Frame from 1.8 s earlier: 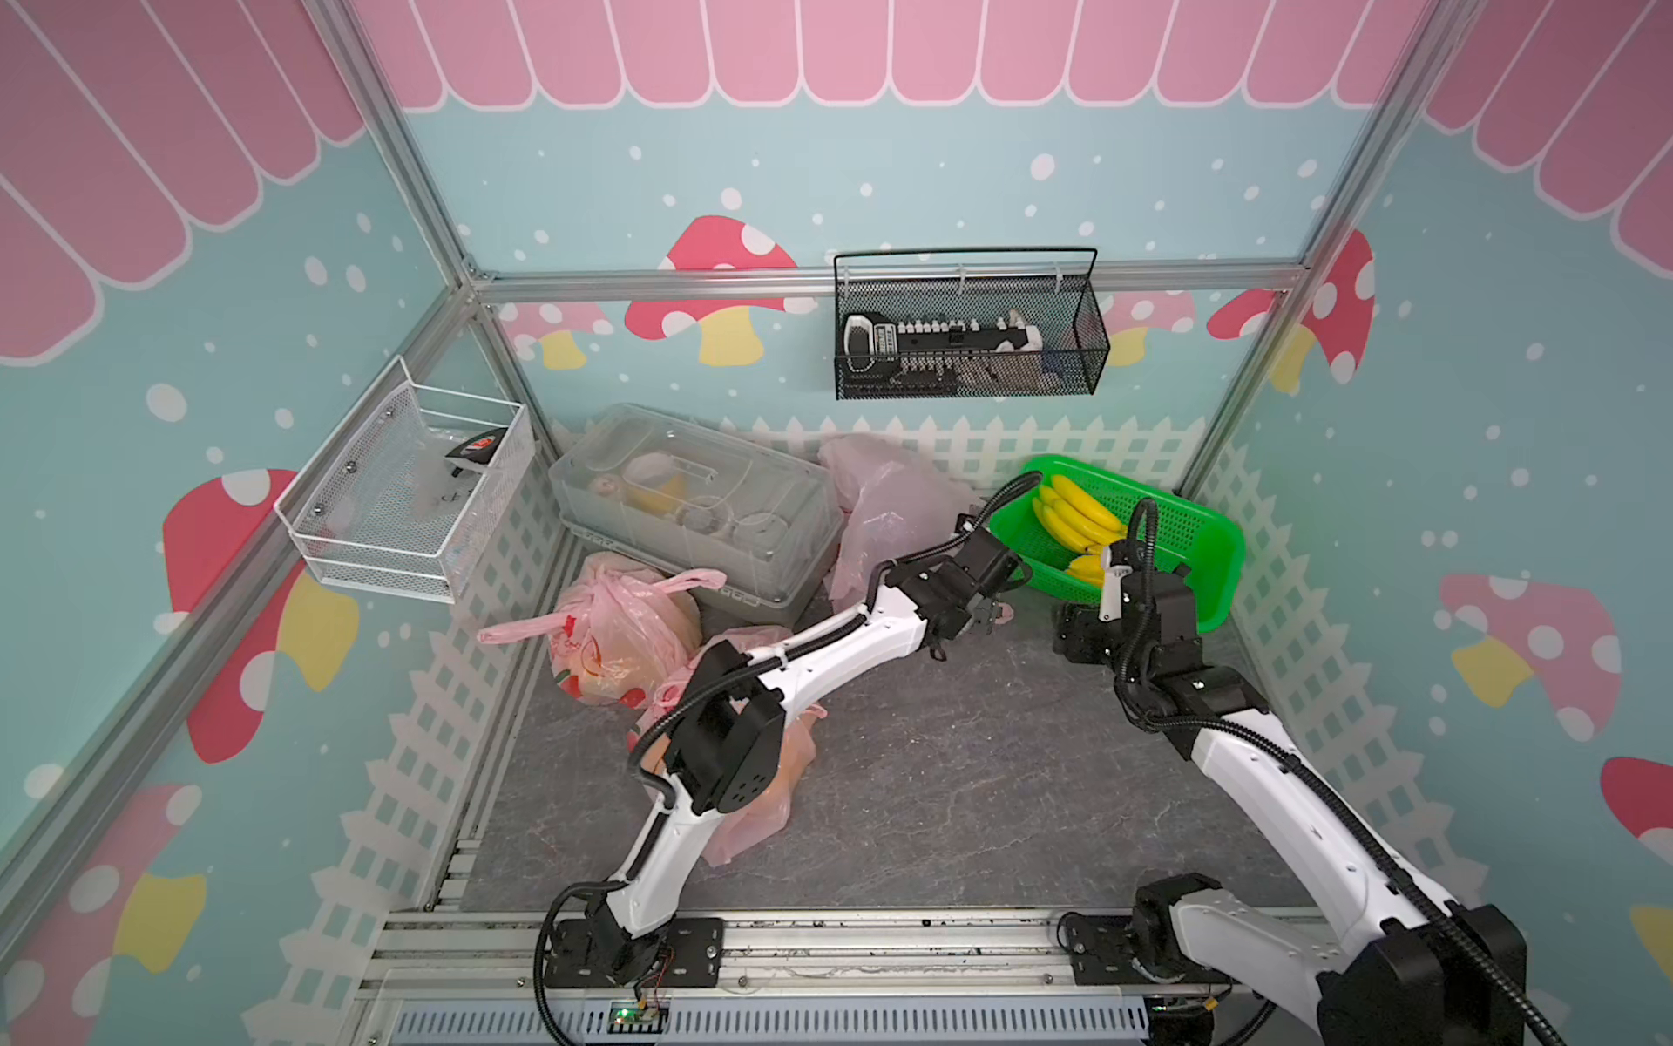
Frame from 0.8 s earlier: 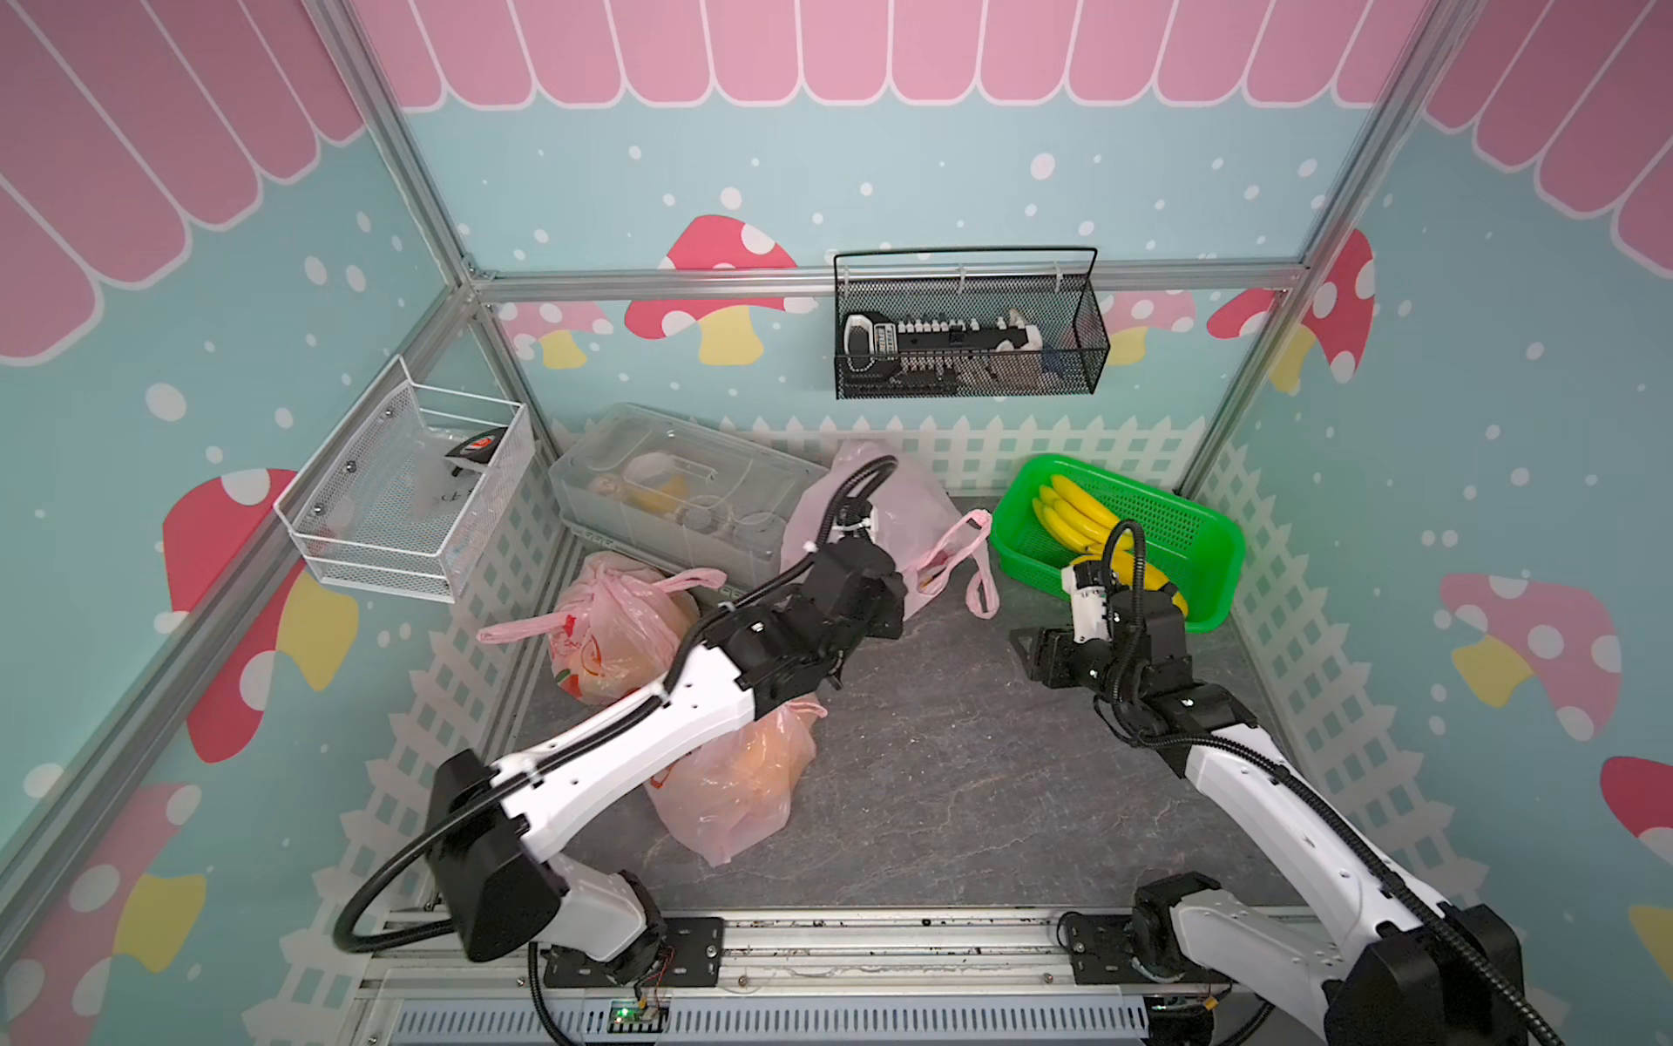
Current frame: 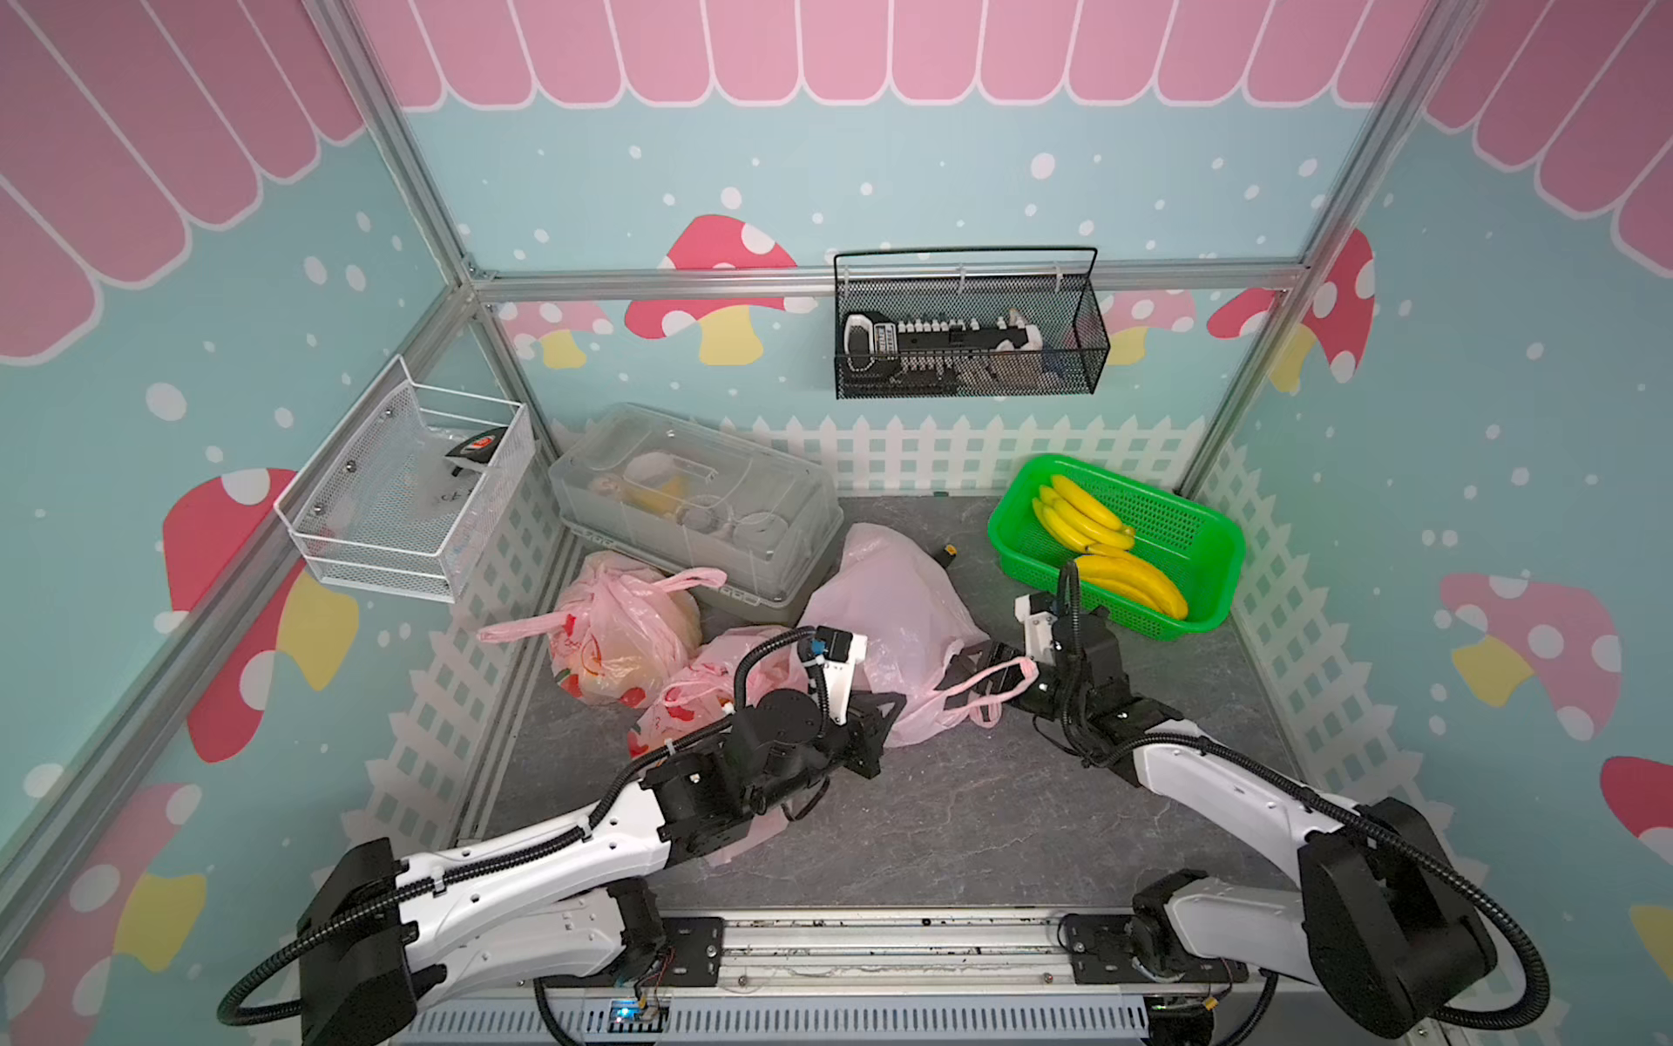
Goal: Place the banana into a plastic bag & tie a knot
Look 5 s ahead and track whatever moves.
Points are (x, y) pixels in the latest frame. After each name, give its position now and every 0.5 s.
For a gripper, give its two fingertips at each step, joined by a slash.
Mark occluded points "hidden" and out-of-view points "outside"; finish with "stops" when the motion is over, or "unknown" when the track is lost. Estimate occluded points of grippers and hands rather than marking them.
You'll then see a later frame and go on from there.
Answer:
pink plastic bag: (897, 628) (904, 635) (908, 635) (905, 612) (920, 594) (946, 641) (936, 649) (933, 643) (917, 649) (916, 621) (913, 612)
robot's left gripper: (904, 698)/(904, 698) (901, 710)/(902, 710) (894, 709)/(894, 710) (832, 661)/(872, 678) (859, 630)/(920, 679) (792, 602)/(862, 631) (910, 633)/(976, 673) (923, 629)/(942, 638) (887, 586)/(887, 586) (899, 575)/(899, 575) (882, 552)/(883, 552)
robot's right gripper: (952, 656)/(981, 670) (976, 674)/(1016, 682) (998, 688)/(1006, 688) (1026, 614)/(1027, 614) (1053, 586)/(1054, 586) (1034, 587)/(1035, 587) (1007, 586)/(1008, 586) (1000, 586)/(1001, 586) (980, 567)/(1011, 559) (1057, 540)/(1109, 550) (1089, 550)/(1133, 577)

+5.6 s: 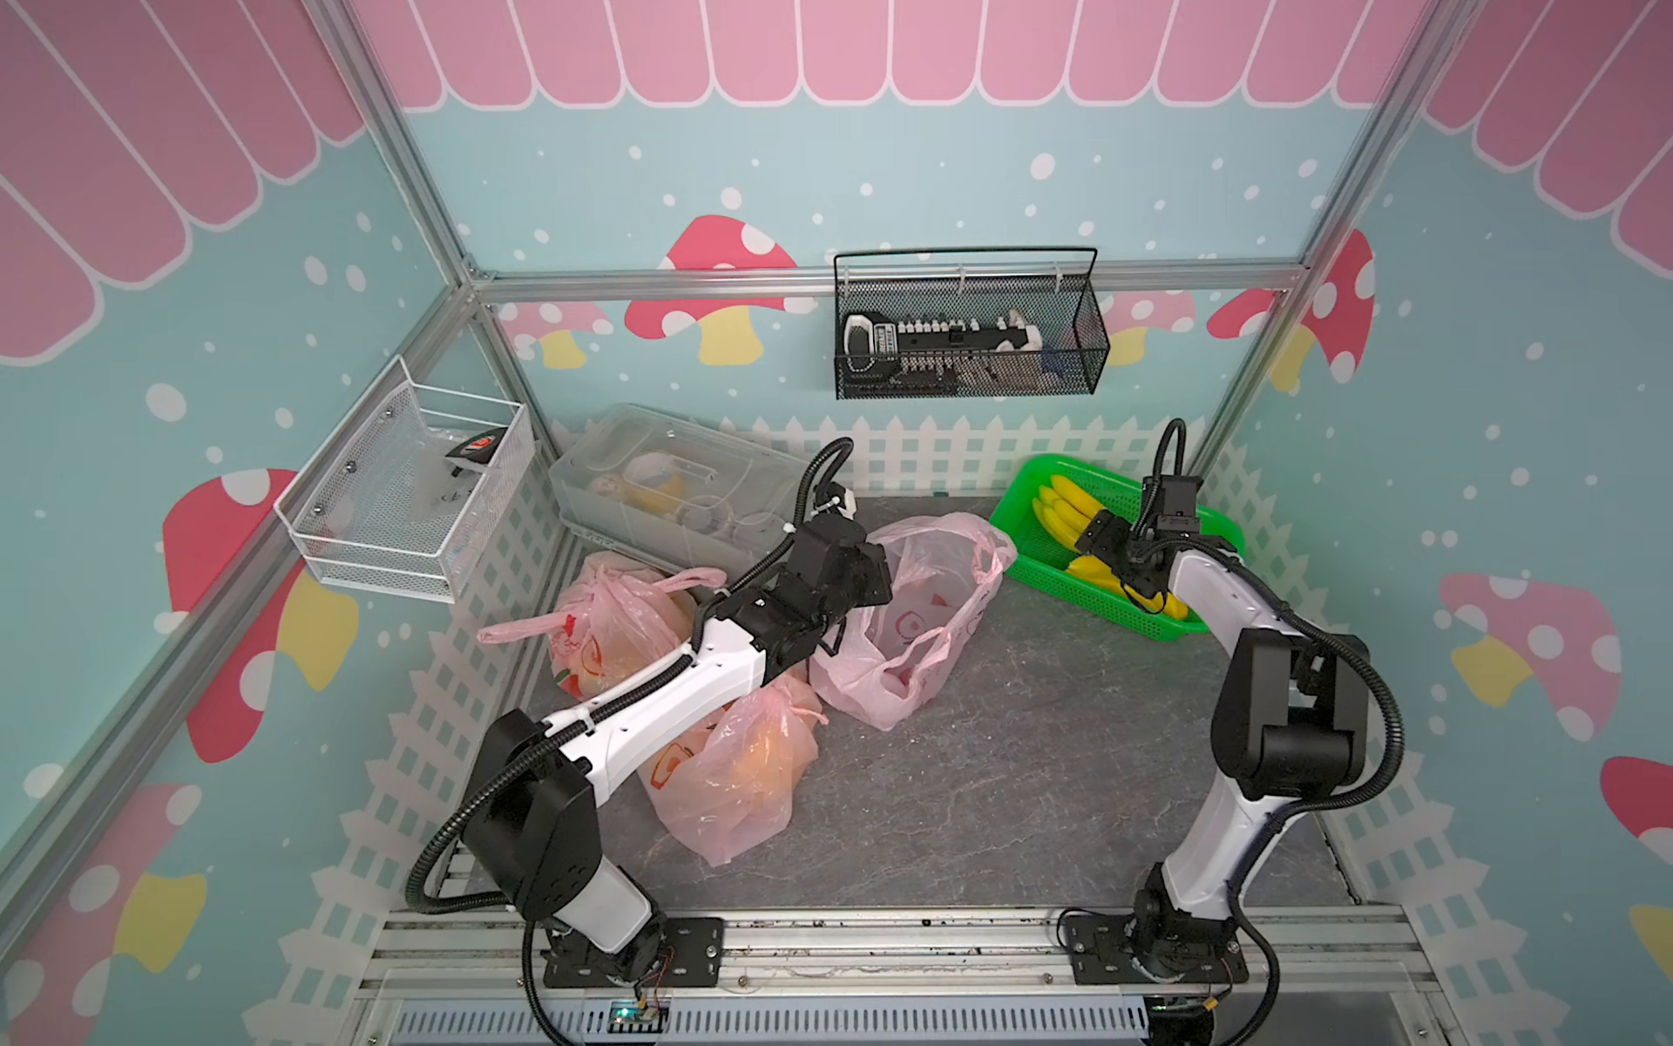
pink plastic bag: (910, 617) (910, 617) (910, 617) (907, 617) (910, 612) (922, 602) (928, 596) (928, 596) (928, 622) (941, 651) (932, 662)
yellow banana bunch 1: (1129, 581) (1129, 583) (1132, 586) (1126, 565) (1107, 544) (1052, 592) (1008, 657) (978, 662) (980, 633) (981, 623) (958, 640)
yellow banana bunch 2: (1077, 515) (1077, 515) (1077, 515) (1054, 537) (1057, 544) stops
robot's left gripper: (876, 556)/(877, 556) (872, 564)/(872, 564) (866, 565)/(866, 565) (868, 567)/(868, 567) (887, 552)/(888, 552) (913, 528)/(913, 528) (959, 519)/(960, 519) (976, 558)/(977, 558) (967, 563)/(967, 563) (980, 599)/(980, 600) (931, 571)/(931, 571)
robot's right gripper: (1085, 537)/(1127, 570) (1085, 542)/(1125, 580) (1101, 560)/(1127, 584) (1114, 568)/(1125, 578) (1099, 546)/(1110, 554) (1048, 619)/(1061, 623) (1004, 696)/(1016, 694) (978, 684)/(990, 679) (982, 661)/(994, 655) (976, 620)/(989, 619) (948, 635)/(994, 627)

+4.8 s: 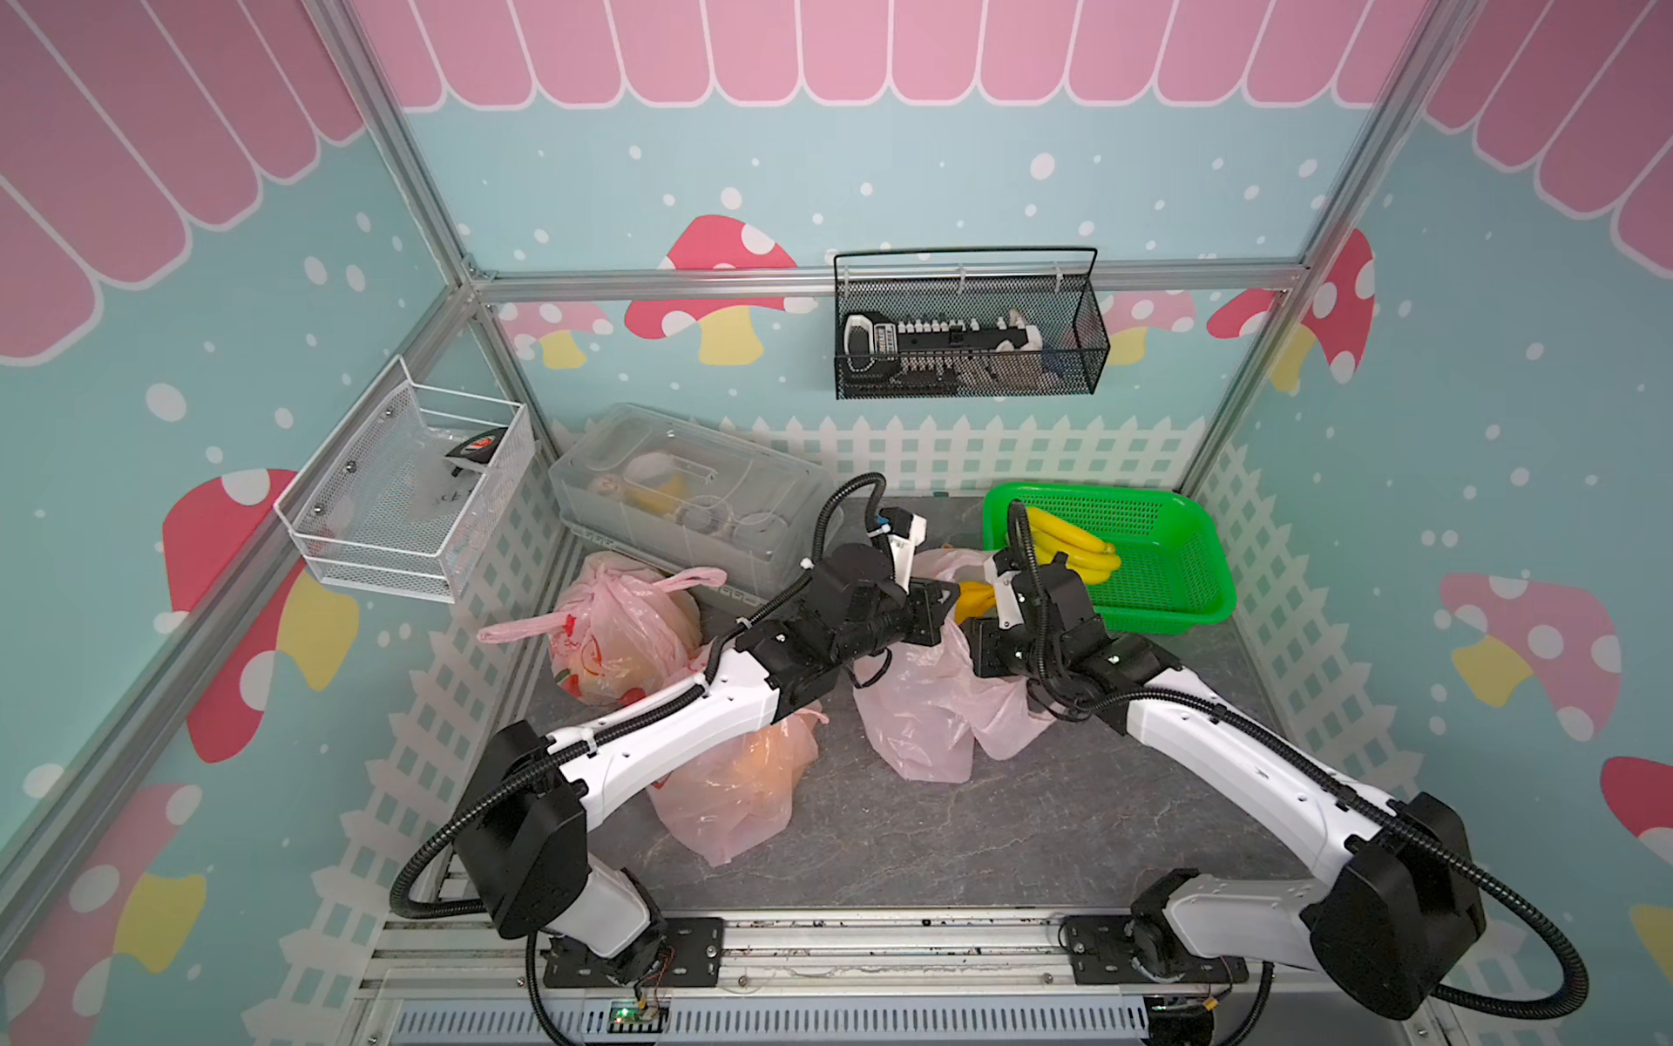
yellow banana bunch 2: (1067, 544) (1064, 544) (1064, 544) (1061, 547) (1056, 551) (1058, 558) (1071, 568) (1083, 577) (1085, 589) (1073, 603) (1061, 617)
green plastic basket: (1108, 554) (1106, 554) (1106, 554) (1106, 554) (1106, 554) (1106, 556) (1108, 560) (1110, 565) (1112, 571) (1114, 581) (1116, 591)
robot's left gripper: (957, 589)/(957, 589) (907, 568)/(907, 568) (902, 577)/(902, 577) stops
robot's right gripper: (950, 637)/(982, 636) (997, 605)/(1048, 589) (1064, 563)/(1117, 583) (1055, 509)/(1103, 533) (1034, 512)/(1080, 523) (1034, 546)/(1073, 550) (1032, 556)/(1068, 556) (1045, 547)/(1064, 547) (1078, 532)/(1093, 535) (1086, 528)/(1100, 533) (1066, 567)/(1081, 569)

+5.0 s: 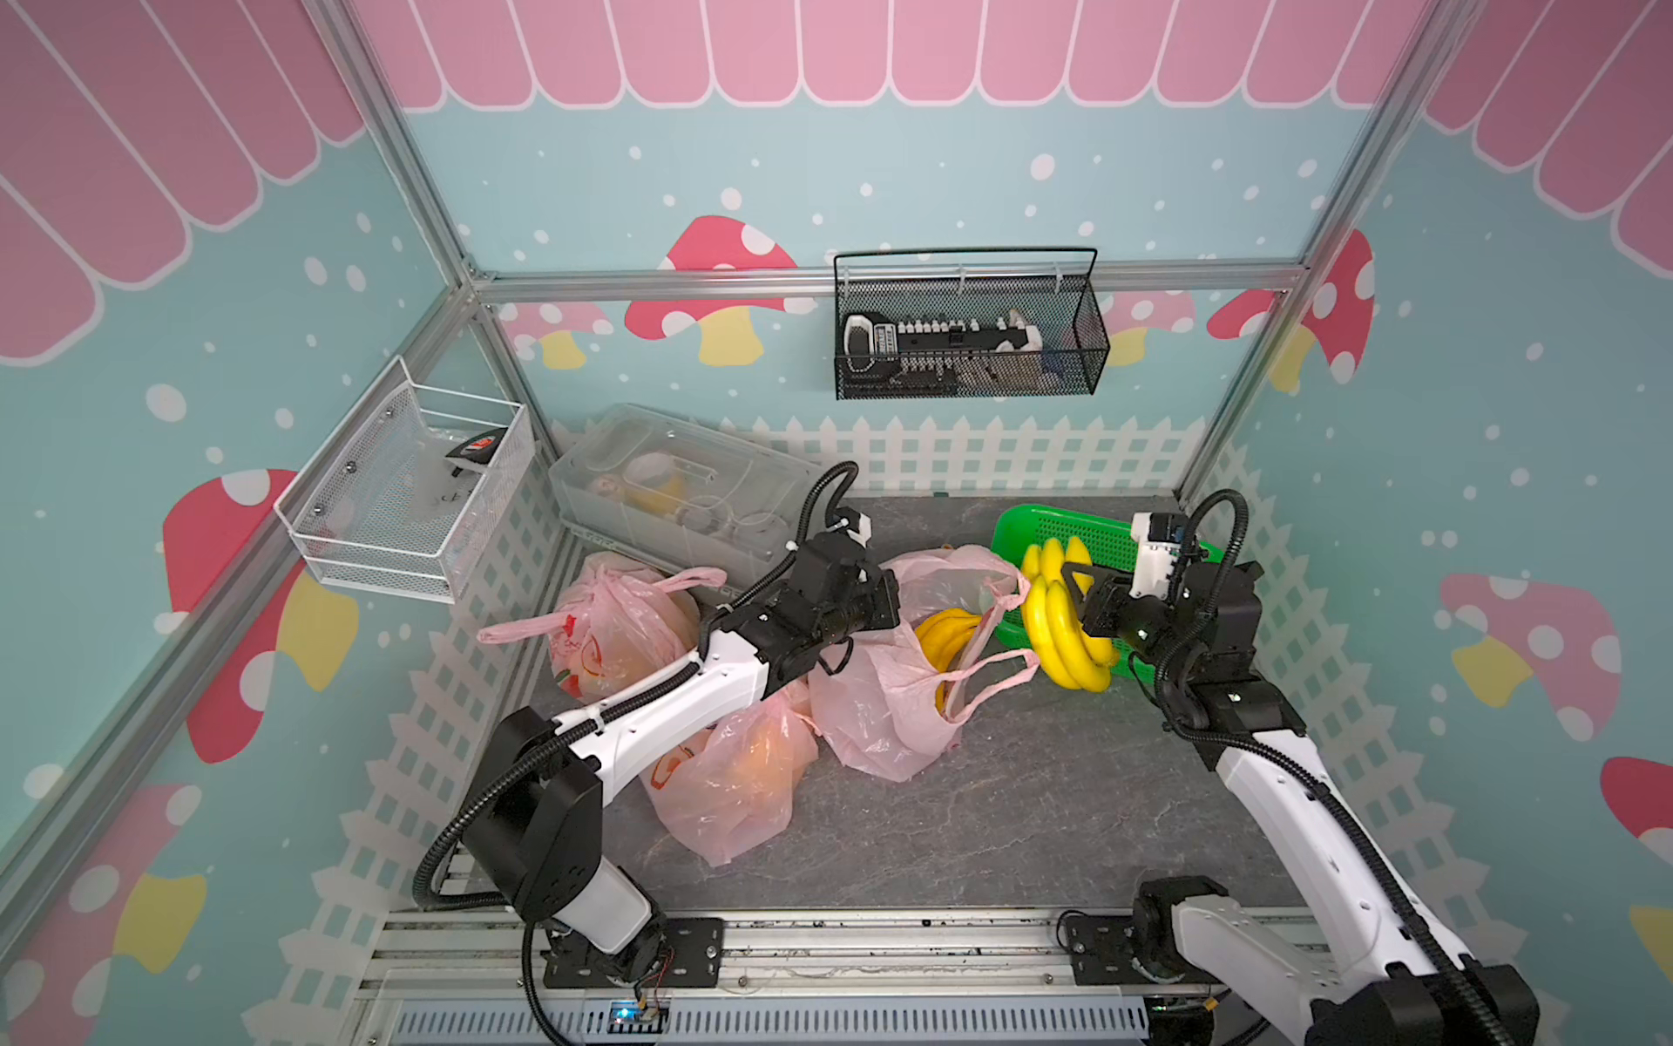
pink plastic bag: (910, 662) (907, 662) (932, 686) (957, 711) (953, 721) (950, 730) (942, 725) (927, 720) (917, 706) (915, 683) (910, 685)
yellow banana bunch 1: (941, 654) (941, 654) hidden hidden hidden hidden (941, 688) stops
yellow banana bunch 2: (1061, 617) (1033, 688) (1023, 690) (1014, 693) (1000, 705) (986, 717) (983, 724) (975, 725) (970, 727) stops
robot's left gripper: (896, 585)/(897, 585) (903, 580)/(903, 580) (944, 614)/(944, 614) (980, 660)/(981, 660) (994, 682)/(994, 683) (982, 676)/(982, 676) (955, 659)/(955, 659) (891, 636)/(891, 636) (885, 596)/(885, 596) (906, 567)/(906, 567) (873, 566)/(902, 574)
robot's right gripper: (1066, 567)/(1081, 569) (1024, 637)/(1038, 635) (1002, 628)/(1018, 629) (996, 621)/(1012, 626) (984, 601)/(998, 609) (962, 636)/(977, 643) (938, 618)/(974, 628) (1001, 628)/(1049, 623) (975, 647)/(1018, 633) (977, 650)/(1021, 639) (940, 659)/(978, 649)

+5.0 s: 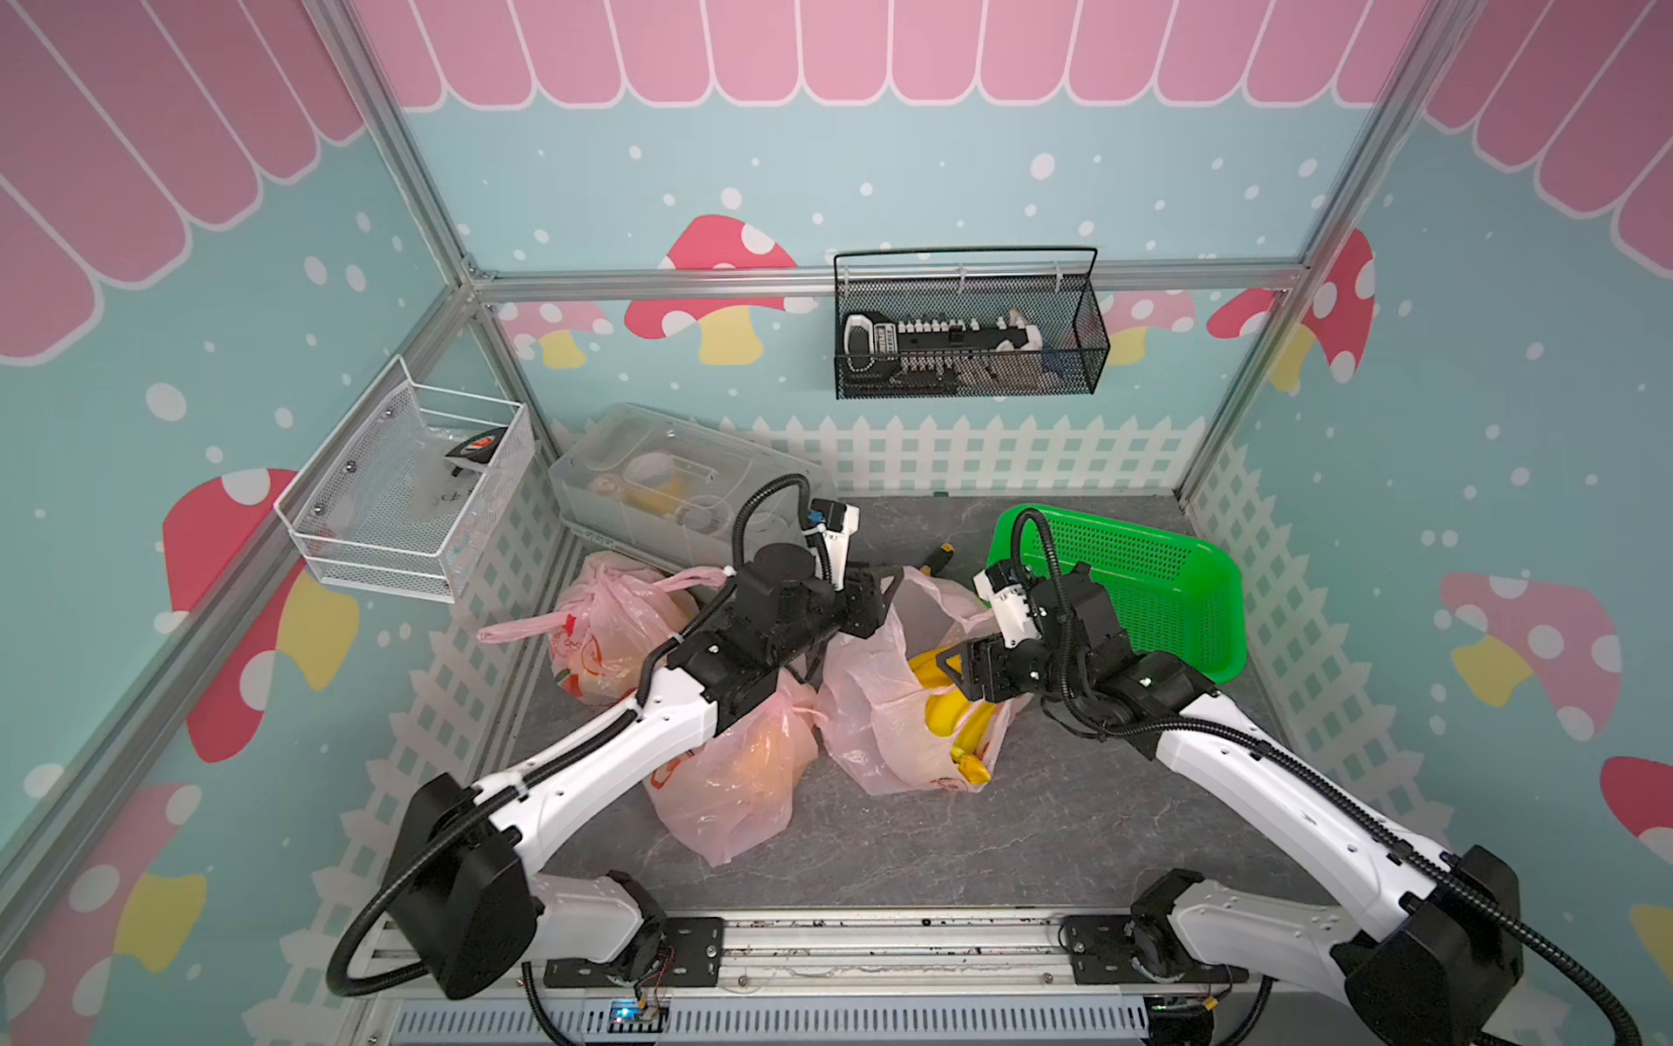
pink plastic bag: (910, 685) (918, 685) (922, 685) (921, 681) (919, 674) (915, 663) (918, 655) stops
yellow banana bunch 1: (938, 688) (938, 688) (938, 688) (938, 681) (938, 672) (936, 665) (933, 662) (935, 663) (940, 663) stops
yellow banana bunch 2: (962, 722) (969, 720) (976, 719) (967, 709) (959, 699) (952, 691) stops
robot's left gripper: (873, 566)/(902, 574) (924, 693)/(962, 725) (953, 694)/(971, 707) (923, 676)/(924, 676) (894, 630)/(894, 630) (907, 608)/(907, 608) (902, 618)/(902, 618) (919, 636)/(919, 636) (921, 638)/(921, 639) (869, 586)/(921, 618) (917, 566)/(965, 600)
robot's right gripper: (940, 659)/(978, 649) (957, 646)/(996, 640) (972, 634)/(1011, 631) (968, 626)/(1004, 627) (956, 639)/(985, 633) (940, 663)/(969, 653) (935, 628)/(965, 622) (918, 612)/(952, 608) (920, 586)/(924, 586) (928, 528)/(928, 528) (921, 542)/(921, 542)

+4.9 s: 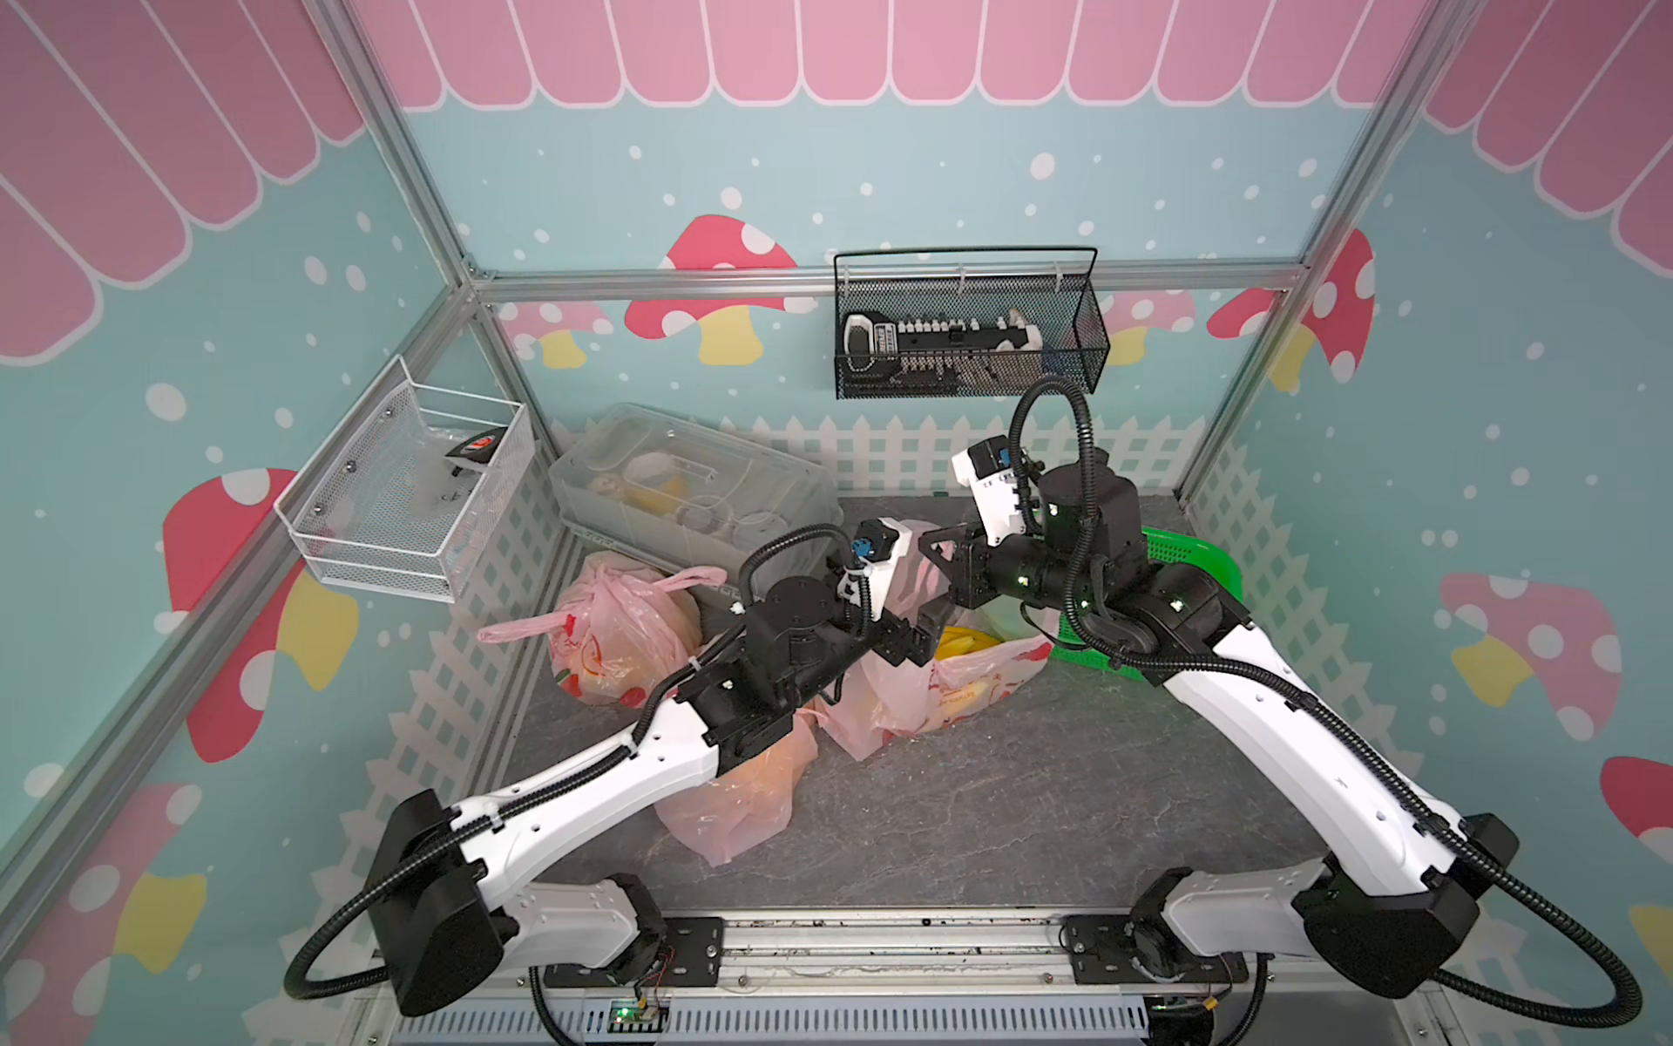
pink plastic bag: (923, 654) (928, 645) (934, 636) (936, 634) (932, 643) (926, 675) (925, 685) stops
yellow banana bunch 1: (954, 659) (945, 662) (937, 666) (930, 673) (926, 687) (934, 699) stops
yellow banana bunch 2: (959, 685) (945, 684) (931, 683) (922, 689) (918, 705) (928, 730) stops
robot's left gripper: (897, 551)/(958, 592) (942, 591)/(943, 592) (900, 571)/(901, 571) (899, 573)/(900, 573) (894, 578)/(894, 578) (892, 519)/(892, 519) (962, 595)/(962, 595) (963, 620)/(964, 620) (951, 616)/(958, 621) (954, 622)/(966, 637) (961, 610)/(975, 629)
robot's right gripper: (921, 543)/(921, 543) (929, 539)/(929, 539) (1055, 526)/(1091, 519) (1079, 526)/(1114, 526) (1079, 494)/(1080, 494) (995, 518)/(995, 517) (967, 561)/(967, 561) (968, 557)/(968, 556) (948, 570)/(949, 570) (939, 570)/(940, 569) (927, 575)/(927, 574)

